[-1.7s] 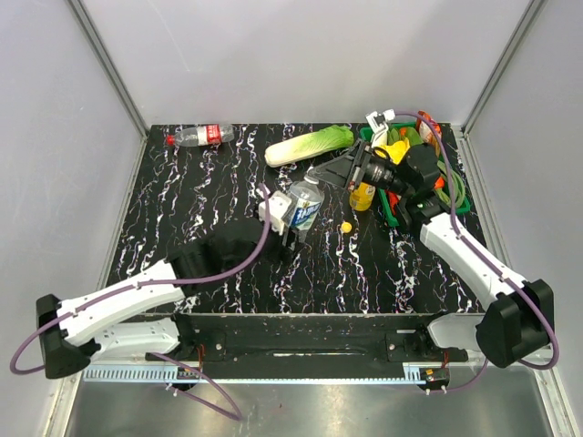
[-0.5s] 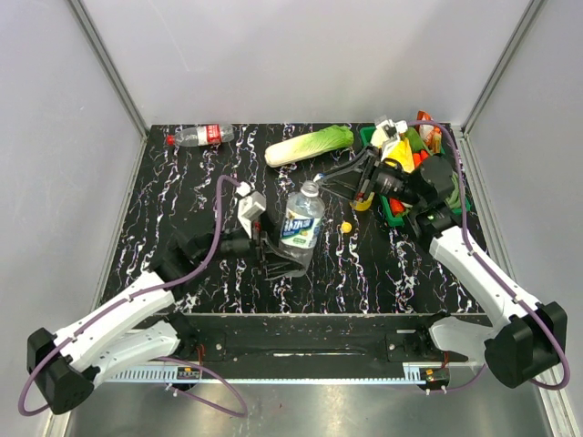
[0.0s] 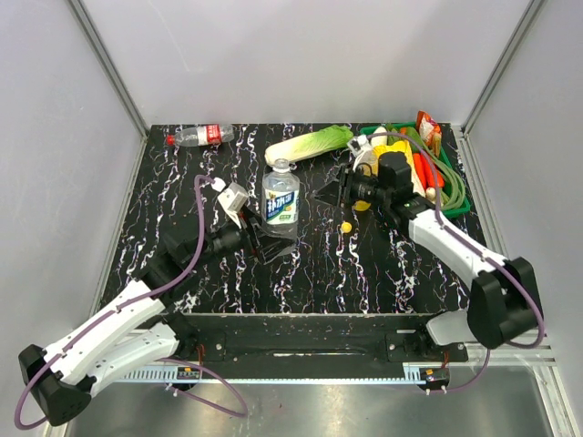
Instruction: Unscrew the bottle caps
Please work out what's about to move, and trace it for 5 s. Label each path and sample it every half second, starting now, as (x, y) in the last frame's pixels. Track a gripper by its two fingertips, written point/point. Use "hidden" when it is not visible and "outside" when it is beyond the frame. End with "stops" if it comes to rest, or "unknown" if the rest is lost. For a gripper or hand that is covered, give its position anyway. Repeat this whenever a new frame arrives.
clear bottle with blue-green label: (281, 206) (281, 206) (281, 206) (281, 207) (279, 209) (287, 214) (296, 219) (298, 221) (301, 224) (306, 226) (316, 222)
white bottle cap: (316, 195) hidden hidden (304, 231) (304, 231) hidden hidden hidden hidden hidden hidden
robot's left gripper: (284, 225)/(294, 238) (282, 225)/(294, 236) (281, 226)/(294, 237) (281, 226)/(294, 237) (279, 228)/(291, 239) (283, 234)/(295, 245) (293, 236)/(303, 248) (296, 239)/(306, 252) (295, 239)/(306, 254) (283, 228)/(301, 247) (267, 222)/(290, 237)
robot's right gripper: (313, 195)/(317, 194) (308, 231)/(314, 230) (307, 235)/(324, 230) (305, 228)/(324, 222) (304, 209)/(325, 198) (312, 199)/(326, 182) (305, 192)/(310, 176) (302, 183)/(304, 179) (303, 184)/(304, 181) (306, 189)/(309, 186) (322, 188)/(327, 185)

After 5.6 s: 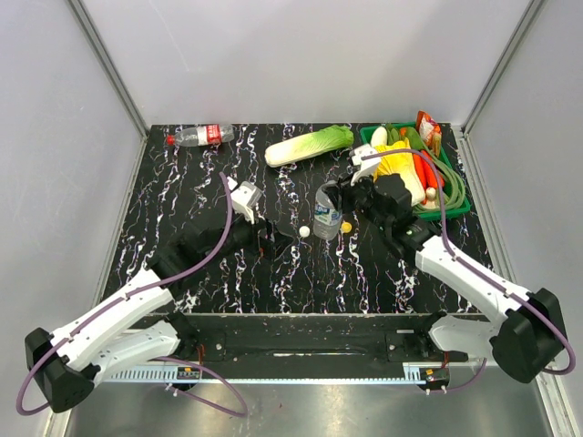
robot's left gripper: (268, 224)/(293, 238) (265, 225)/(290, 237) (257, 227)/(284, 235) (250, 226)/(279, 230) (247, 225)/(271, 220) (222, 210)/(235, 191) (203, 175)/(211, 153) (192, 155)/(196, 132) (198, 147)/(199, 125) (199, 138)/(199, 125) (198, 144)/(200, 133)
robot's right gripper: (326, 186)/(334, 182) (328, 191)/(335, 188) (321, 198)/(344, 188) (318, 185)/(347, 171) (316, 192)/(343, 178) (319, 195)/(346, 181) (321, 194)/(348, 180) (321, 193)/(348, 179) (319, 192)/(346, 178) (323, 188)/(351, 176) (322, 187)/(350, 176)

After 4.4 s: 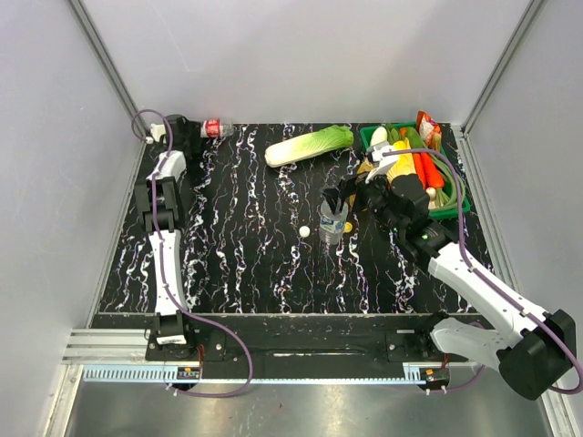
clear bottle with red label: (202, 129) (204, 136) (207, 138) (239, 168) (272, 199) (287, 216) (293, 224) (295, 222) (298, 221) (300, 219) (293, 216)
red bottle cap: hidden hidden (174, 117) (224, 135) (274, 154) (296, 167) (306, 173) (309, 172) (313, 170) (318, 170) (309, 168)
robot's left gripper: (199, 138)/(200, 125) (199, 142)/(200, 131) (200, 142)/(204, 133) (235, 153)/(241, 148) (267, 192)/(274, 194) (282, 212)/(288, 217) (287, 218)/(293, 225) (281, 217)/(294, 232) (297, 230)/(307, 244) (302, 233)/(310, 242) (298, 230)/(305, 237)
robot's right gripper: (323, 188)/(351, 176) (323, 188)/(350, 176) (322, 184)/(348, 171) (317, 184)/(341, 171) (301, 186)/(317, 176) (294, 181)/(303, 178) (298, 179)/(299, 178) (303, 176)/(305, 174) (306, 175)/(309, 173) (312, 174)/(315, 172) (311, 175)/(322, 169)

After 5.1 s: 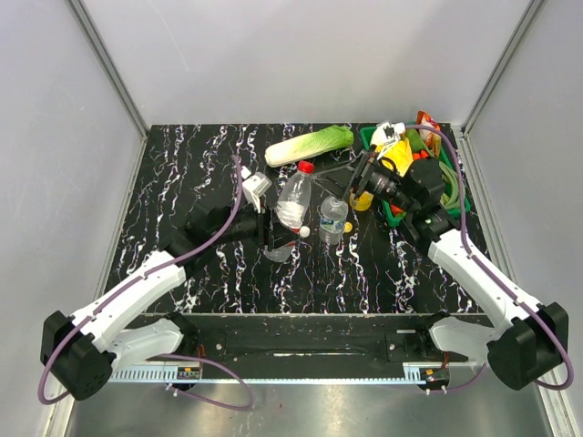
clear bottle with red label: (290, 215) (287, 213) (285, 211) (284, 210) (288, 211) (289, 213) (290, 215) (290, 219) (289, 226) (291, 230) (293, 236)
red bottle cap: (305, 167) (303, 173) (302, 179) (301, 178) (307, 178) (310, 181) (312, 184) (312, 186) (311, 187) stops
robot's left gripper: (290, 229)/(299, 235) (268, 233)/(282, 239) (267, 230)/(283, 238) (266, 229)/(281, 237) (271, 229)/(286, 237) (272, 228)/(287, 236) (273, 230)/(287, 238) (273, 231)/(288, 239) (278, 237)/(290, 245) (291, 243)/(298, 252) (299, 252)/(299, 262)
robot's right gripper: (312, 175)/(325, 168) (313, 176)/(327, 170) (306, 179)/(319, 175) (305, 179)/(316, 176) (304, 179)/(309, 178) (303, 178)/(309, 177) (305, 180)/(308, 180) (305, 181)/(309, 181) (303, 183)/(306, 183) (304, 185)/(305, 181) (310, 192)/(309, 185)

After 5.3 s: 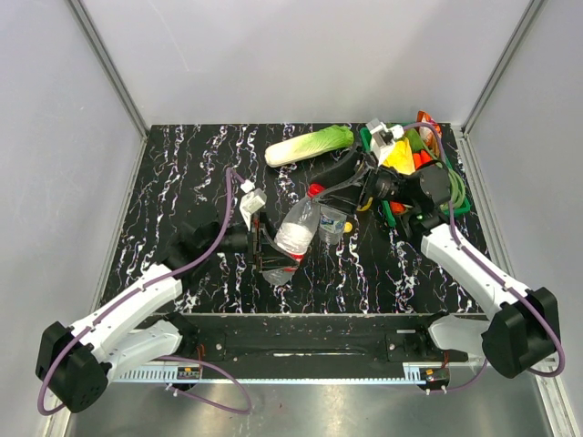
clear bottle with red label: (294, 239) (291, 234) (286, 227) (288, 222) (290, 217) (290, 216) (290, 219) (291, 228) (298, 238) (297, 245) (297, 252)
red bottle cap: (316, 190) (313, 188) (309, 182) (311, 182) (313, 183) (314, 183) (314, 183) (314, 186) (315, 187) (320, 195) (327, 201)
robot's left gripper: (298, 251)/(299, 261) (292, 248)/(296, 257) (280, 238)/(292, 247) (269, 229)/(284, 237) (268, 229)/(283, 238) (269, 229)/(284, 237) (274, 231)/(289, 240) (286, 240)/(296, 249) (303, 253)/(305, 262) (305, 263)/(301, 274) (303, 269)/(297, 280)
robot's right gripper: (312, 196)/(310, 179) (318, 184)/(321, 167) (313, 177)/(322, 170) (308, 179)/(318, 177) (307, 177)/(313, 178) (309, 177)/(312, 177) (309, 179)/(312, 179) (307, 182)/(309, 180) (310, 185)/(310, 180) (318, 196)/(315, 187) (322, 202)/(317, 192)

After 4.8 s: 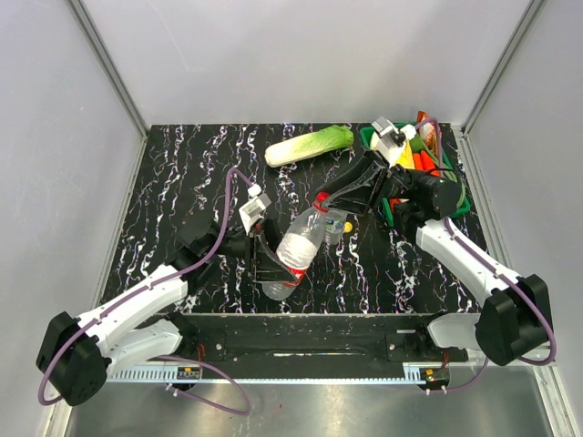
clear bottle with red label: (297, 249) (297, 256) (298, 258) (290, 235) (254, 202) (233, 194) (224, 196) (227, 201) (228, 204) (229, 205) (231, 208)
red bottle cap: (323, 199) (332, 203) (336, 200) (330, 196) (317, 193) hidden hidden hidden (241, 259) (225, 264) (223, 266)
robot's left gripper: (303, 267)/(298, 278) (302, 269)/(296, 281) (301, 275)/(296, 286) (296, 253)/(296, 262) (260, 214)/(266, 217) (231, 202)/(243, 206) (230, 211)/(242, 218) (232, 216)/(244, 223) (233, 219)/(244, 225) (233, 219)/(244, 225) (239, 222)/(249, 230)
robot's right gripper: (320, 200)/(316, 191) (327, 207)/(322, 196) (333, 206)/(330, 193) (326, 199)/(324, 188) (313, 195)/(313, 188) (282, 209)/(285, 204) (261, 234)/(266, 229) (265, 247)/(272, 240) (262, 247)/(278, 231) (261, 231)/(280, 212) (272, 196)/(286, 180)

